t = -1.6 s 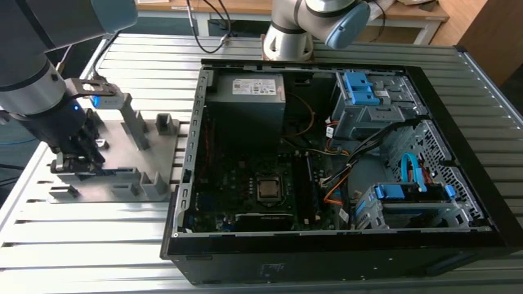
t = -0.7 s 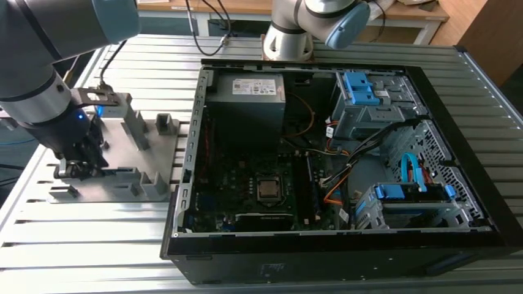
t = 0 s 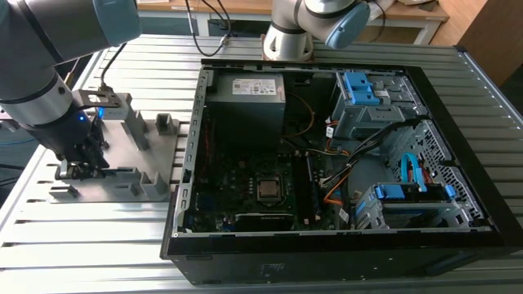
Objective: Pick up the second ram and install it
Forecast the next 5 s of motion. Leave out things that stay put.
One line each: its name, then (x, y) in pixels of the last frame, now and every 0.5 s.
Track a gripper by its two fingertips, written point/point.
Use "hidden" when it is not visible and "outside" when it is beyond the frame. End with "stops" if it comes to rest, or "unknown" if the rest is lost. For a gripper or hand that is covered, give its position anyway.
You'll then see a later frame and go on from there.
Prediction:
RAM stick: (97, 173) (97, 173) (97, 173) (97, 173) (97, 173) (97, 173) (95, 171) (94, 169) (92, 167) stops
gripper: (102, 167)/(99, 176) (102, 168)/(100, 175) (101, 171)/(100, 173) (101, 171)/(100, 172) (101, 171)/(101, 172) (101, 170)/(100, 172) (99, 168)/(99, 170) (98, 167)/(98, 169) (97, 166)/(97, 168) stops

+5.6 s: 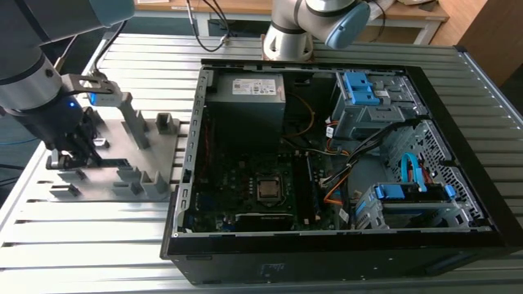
RAM stick: (90, 163) (89, 162) (88, 161) (87, 159) (86, 158) (85, 157) (85, 157) (85, 157) (84, 156) stops
gripper: (95, 163)/(94, 164) (94, 162)/(94, 164) (93, 161)/(93, 163) (92, 159)/(91, 161) (91, 157)/(90, 159) (90, 156)/(89, 158) stops

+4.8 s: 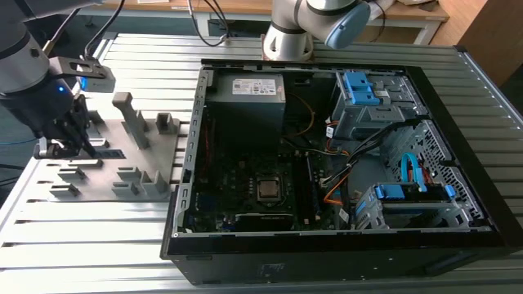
RAM stick: (83, 154) (81, 153) (80, 151) (78, 149) (77, 147) (76, 145) (75, 144) (73, 142) (72, 140) (71, 138) (69, 136)
gripper: (88, 154)/(87, 156) (87, 152)/(86, 154) (85, 150)/(84, 152) (84, 149)/(83, 151) (83, 147)/(82, 149) (81, 145)/(81, 147) (80, 143)/(79, 145) (78, 141)/(78, 143) (77, 139)/(76, 141) (75, 137)/(74, 139) (74, 136)/(73, 138)

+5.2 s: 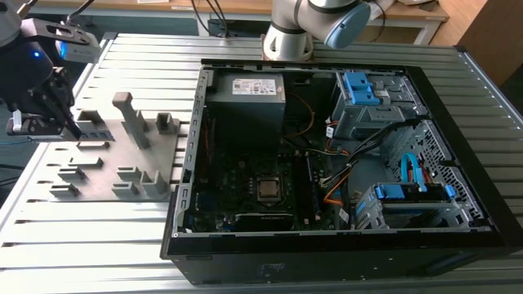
RAM stick: (69, 136) (67, 134) (66, 132) (65, 130) (63, 128) (60, 126) (59, 124) (58, 122) (56, 121) stops
gripper: (73, 135)/(73, 137) (72, 133)/(71, 135) (71, 132)/(70, 134) (69, 130)/(68, 131) (67, 127)/(66, 129) (66, 125)/(65, 127) (64, 123)/(63, 125) (63, 121)/(62, 123) (62, 120)/(61, 122) stops

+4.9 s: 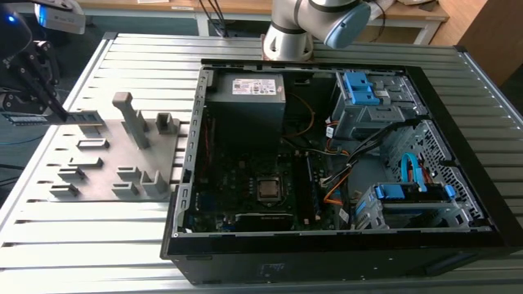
RAM stick: (54, 118) (53, 116) (52, 115) (50, 114) (48, 112) (47, 110) (46, 109) (44, 107) stops
gripper: (60, 117)/(59, 119) (58, 116)/(57, 117) (57, 114)/(56, 116) (56, 112)/(55, 114) (55, 111)/(54, 113) (53, 109)/(52, 111) (52, 108)/(51, 110) (51, 106)/(50, 108) stops

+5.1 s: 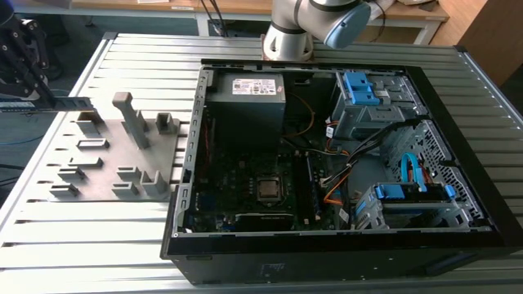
RAM stick: (42, 105) (41, 103) (39, 102) (36, 99) (34, 96) (34, 96) (37, 96) (45, 96) (57, 96) (68, 96) (74, 96)
gripper: (48, 103)/(47, 105) (48, 102)/(47, 104) (47, 101)/(46, 103) (45, 98)/(43, 100) (42, 94)/(41, 96) (42, 94)/(41, 96) (43, 94)/(42, 96) (54, 94)/(53, 96) (66, 95)/(65, 97) (77, 95)/(76, 97) (87, 95)/(86, 97)

